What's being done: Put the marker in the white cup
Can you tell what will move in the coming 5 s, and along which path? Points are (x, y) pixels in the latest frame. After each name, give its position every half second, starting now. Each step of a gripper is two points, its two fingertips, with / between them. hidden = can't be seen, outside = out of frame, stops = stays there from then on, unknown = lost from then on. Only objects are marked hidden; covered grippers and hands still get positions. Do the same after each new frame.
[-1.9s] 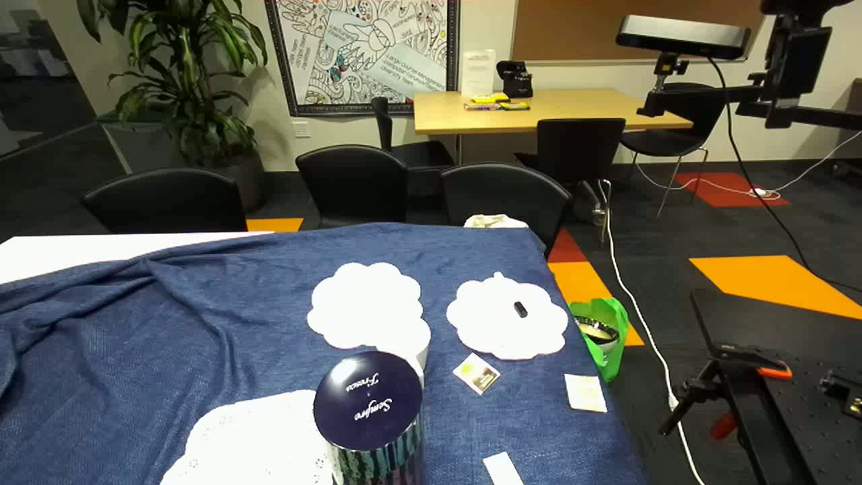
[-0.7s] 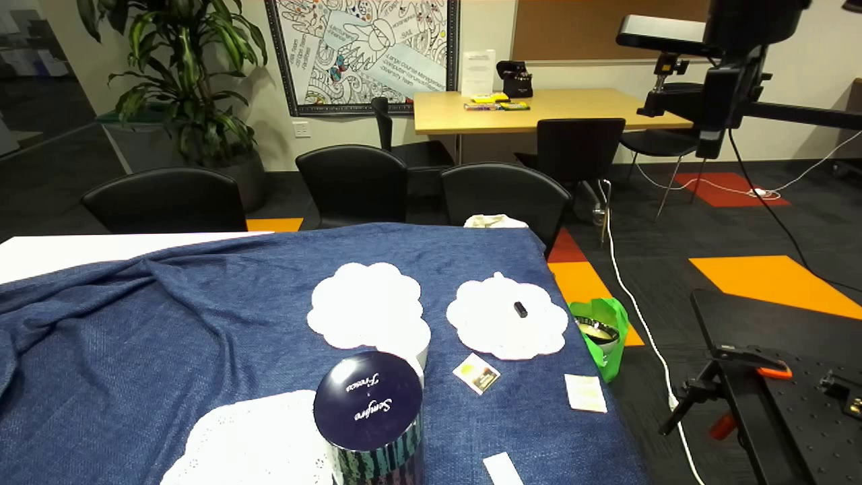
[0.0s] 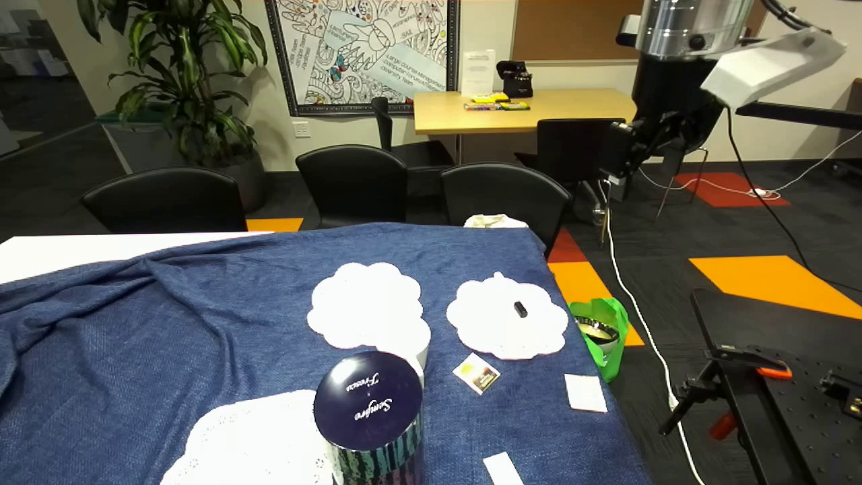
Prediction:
gripper: (663, 174)/(617, 196) (625, 206)/(578, 218) (623, 207)/(577, 220) (618, 222)/(571, 233) (593, 243)/(546, 251) (562, 256)/(518, 257) (545, 277)/(503, 276) (535, 286)/(496, 285) stops

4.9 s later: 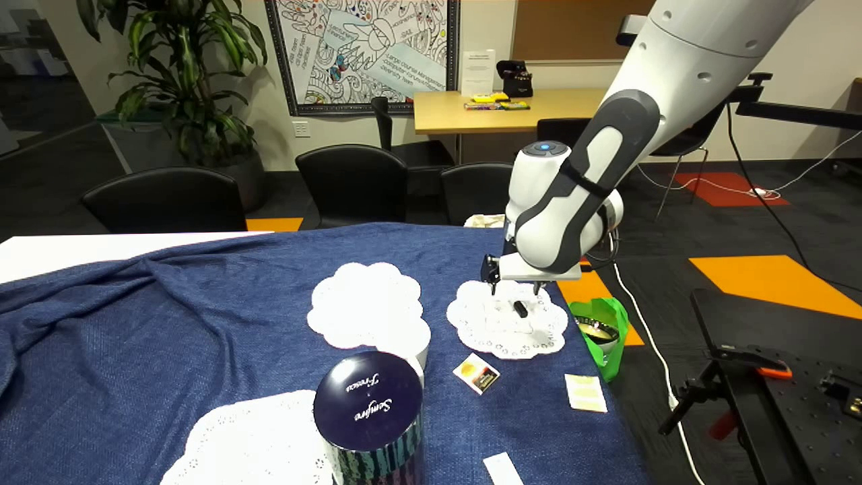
white marker with black cap: (510, 295) (510, 295) (510, 294) (511, 293) (507, 289) (499, 279) (500, 268) (518, 261) (523, 260) (511, 259) (497, 261)
gripper: (534, 290)/(495, 290) (528, 293)/(502, 294) (515, 296)/(507, 297) (519, 294)/(511, 295) (514, 290)/(506, 292) (505, 280)/(497, 283) (508, 270)/(500, 274) (525, 261)/(518, 266) (530, 261)/(523, 267) (518, 262)/(511, 268) (507, 258)/(501, 265)

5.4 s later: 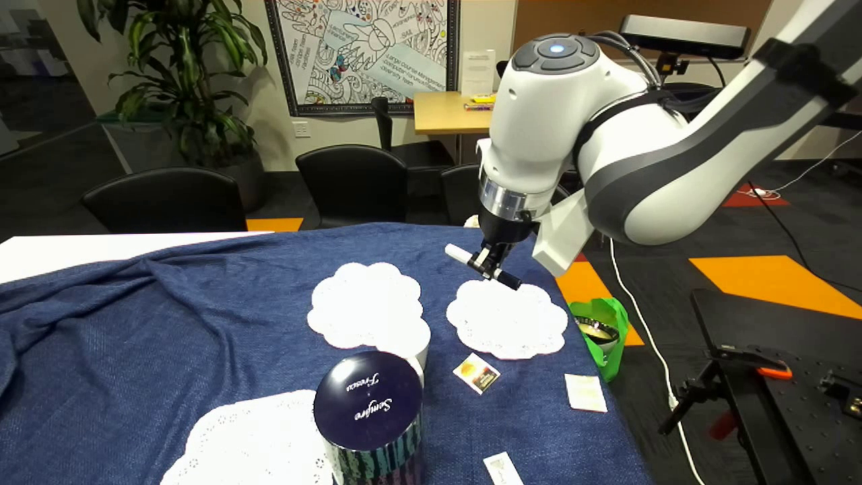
white marker with black cap: (482, 267) (466, 274) (456, 267) (450, 262) (444, 261) (432, 266) (419, 263) (408, 266) (399, 265) (389, 258) (380, 259)
gripper: (491, 267)/(485, 274) (475, 275)/(468, 284) (463, 265)/(456, 274) (464, 266)/(457, 275) (455, 262)/(449, 270) (444, 266)/(440, 275) (432, 258)/(431, 266) (422, 262)/(423, 270) (397, 273)/(399, 280) (398, 264)/(403, 269) (392, 263)/(400, 268)

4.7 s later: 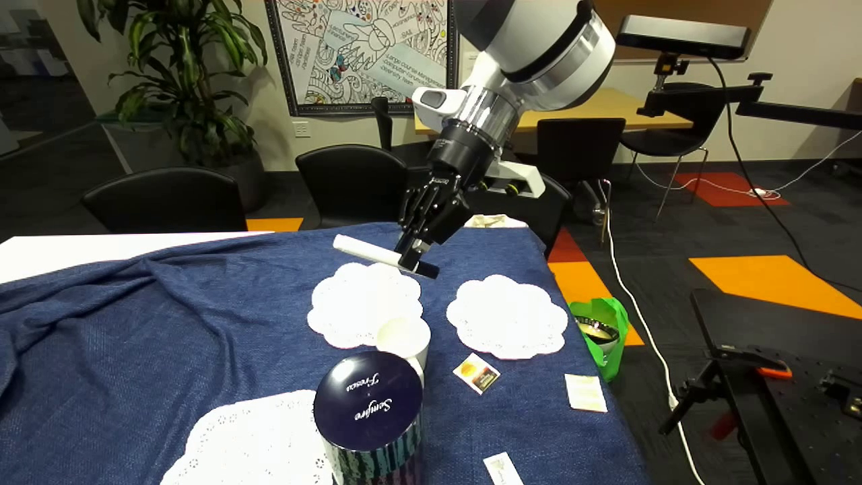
white marker with black cap: (385, 256) (378, 261) (373, 253) (374, 251) (384, 261) (395, 271) (399, 279) (397, 286) (398, 300) (395, 307) (393, 310)
gripper: (398, 262)/(405, 266) (389, 266)/(397, 271) (387, 264)/(395, 270) (376, 254)/(383, 261) (391, 272)/(398, 279) (406, 285)/(413, 291) (405, 286)/(412, 293) (401, 292)/(408, 299) (401, 307)/(408, 314) (396, 310)/(403, 316) (394, 313)/(401, 319)

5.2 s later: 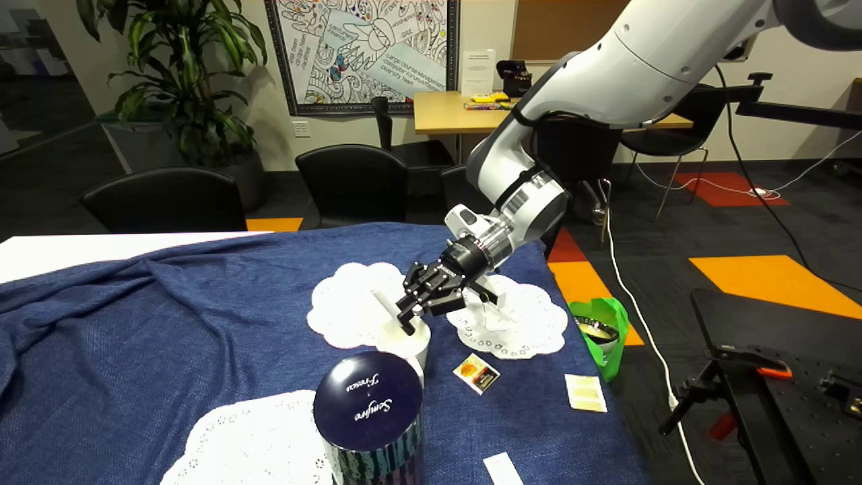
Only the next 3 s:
white marker with black cap: (393, 311) (393, 325) (392, 339) (392, 348) stops
gripper: (395, 315)/(401, 321) (394, 315)/(405, 327) (392, 302)/(418, 329) (385, 288)/(413, 316) (380, 265)/(413, 295) (385, 246)/(425, 279) (394, 235)/(440, 269)

